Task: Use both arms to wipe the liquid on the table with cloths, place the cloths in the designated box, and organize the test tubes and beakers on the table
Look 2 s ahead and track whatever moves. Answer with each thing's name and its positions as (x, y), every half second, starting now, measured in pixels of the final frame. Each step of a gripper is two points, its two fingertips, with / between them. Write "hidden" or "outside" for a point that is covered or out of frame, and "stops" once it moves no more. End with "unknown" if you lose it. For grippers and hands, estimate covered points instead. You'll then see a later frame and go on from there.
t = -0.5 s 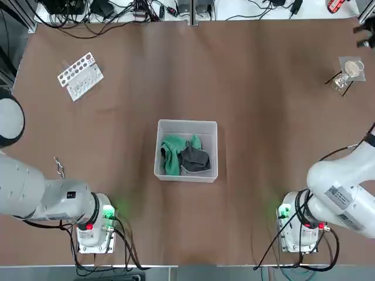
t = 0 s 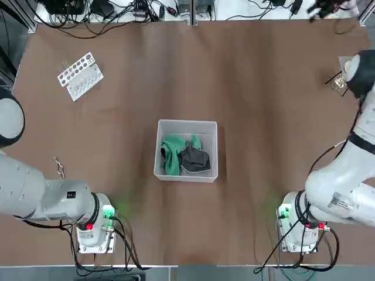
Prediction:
right gripper: (311, 20)/(308, 11) (279, 10)/(274, 3) (291, 16)/(282, 13) (309, 9)/(300, 9) (323, 4)/(315, 6)

